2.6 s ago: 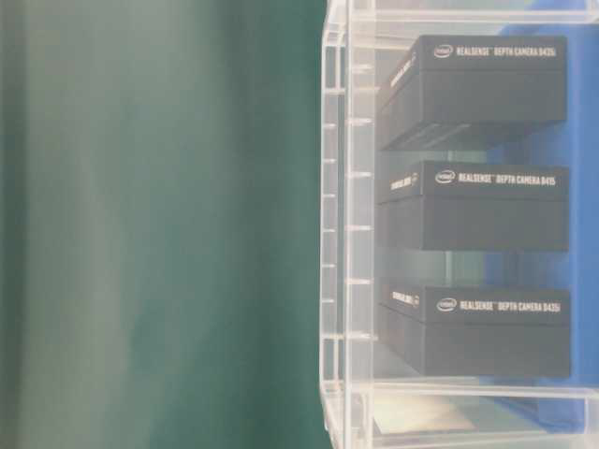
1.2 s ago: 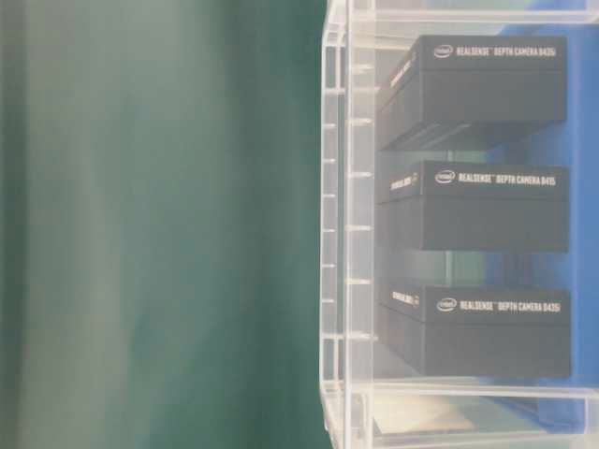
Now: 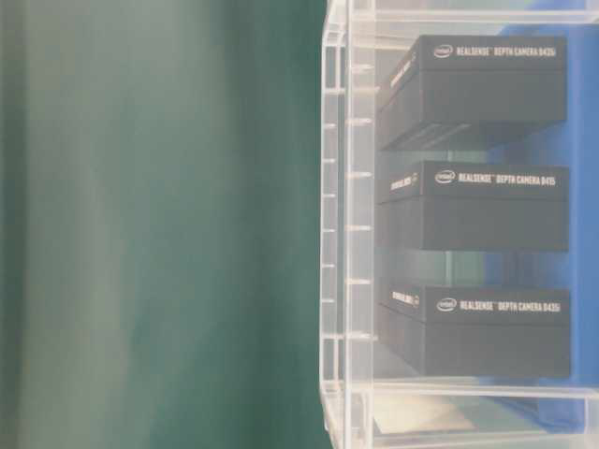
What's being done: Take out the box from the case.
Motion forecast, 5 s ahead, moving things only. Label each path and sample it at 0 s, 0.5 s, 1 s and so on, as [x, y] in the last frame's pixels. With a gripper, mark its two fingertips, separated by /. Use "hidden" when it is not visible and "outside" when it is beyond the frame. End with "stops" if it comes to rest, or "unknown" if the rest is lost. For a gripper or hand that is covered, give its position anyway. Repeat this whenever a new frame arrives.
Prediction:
robot's right gripper: outside outside [246, 41]/outside [271, 200]/[283, 95] [279, 270]/[294, 165] [288, 266]/[301, 161] [291, 267]/[304, 161] [299, 270]/[312, 163] [319, 271]/[329, 164] [365, 263]/[374, 159] [400, 264]/[406, 160]

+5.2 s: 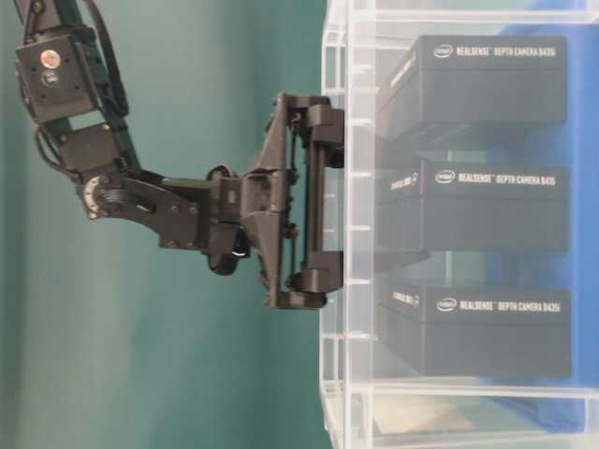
black RealSense D415 box: [474, 208] [474, 208] [474, 208] [401, 199] [325, 189] [250, 178] [232, 176] [222, 174] [223, 174] [224, 174] [206, 159]
robot's right gripper: [415, 266]/[420, 162] [427, 262]/[434, 169] [427, 252]/[433, 177] [391, 242]/[393, 166] [269, 230]/[273, 154] [196, 221]/[200, 144] [181, 220]/[185, 142] [181, 220]/[185, 142] [181, 220]/[185, 142] [177, 224]/[182, 144] [150, 227]/[154, 119]

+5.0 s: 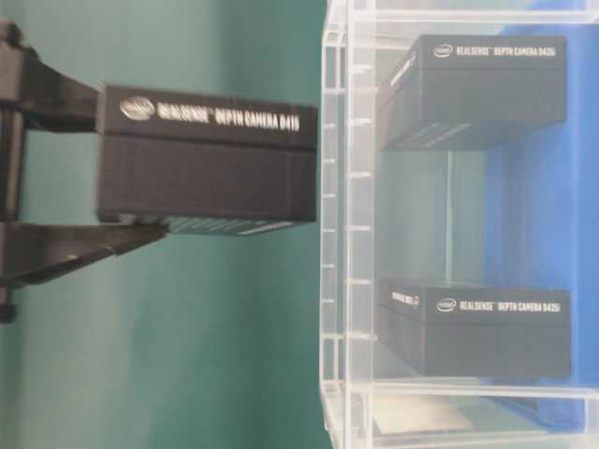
black RealSense D415 box: [206, 159] [167, 101] [170, 97] [323, 104] [480, 116] [530, 142] [558, 146] [568, 152] [575, 157] stops
robot's right gripper: [150, 227]/[153, 119] [99, 201]/[108, 47] [97, 202]/[107, 41] [233, 227]/[234, 66] [484, 221]/[486, 59] outside outside outside outside [484, 235]/[498, 21] [273, 248]/[285, 43]

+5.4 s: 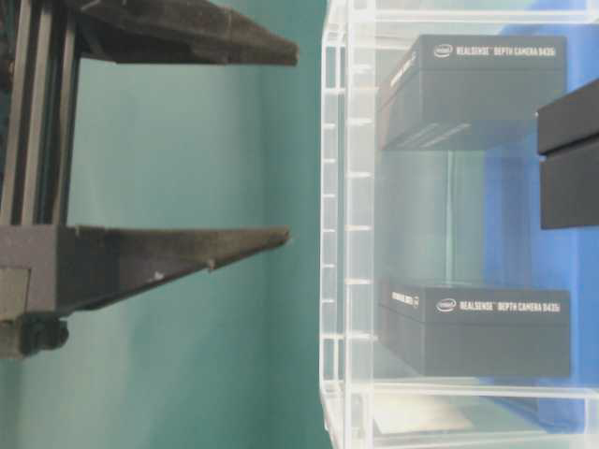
robot's left gripper: outside outside outside outside outside outside outside outside outside outside [227, 413]/[217, 311]
robot's right gripper: [270, 241]/[280, 38] [247, 9]/outside outside outside outside outside outside outside outside outside outside

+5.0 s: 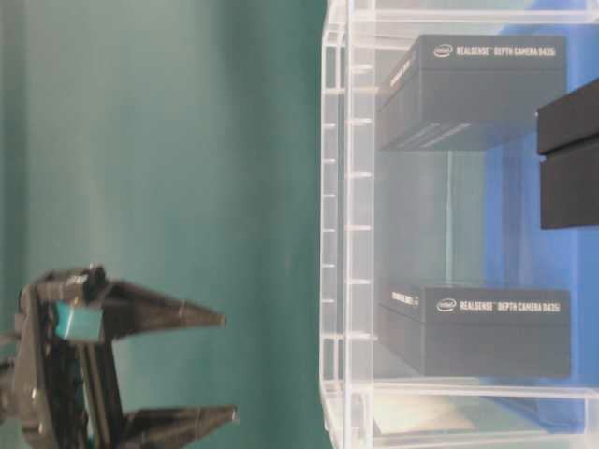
robot's left gripper: [227, 413]/[217, 311] [250, 359]/[241, 255] [256, 363]/[248, 259] [256, 363]/[248, 259] [261, 368]/[256, 263] [316, 376]/[313, 272] [376, 370]/[373, 266] [411, 373]/[409, 272] [423, 376]/[421, 275] [422, 351]/[420, 285] [420, 356]/[420, 289]

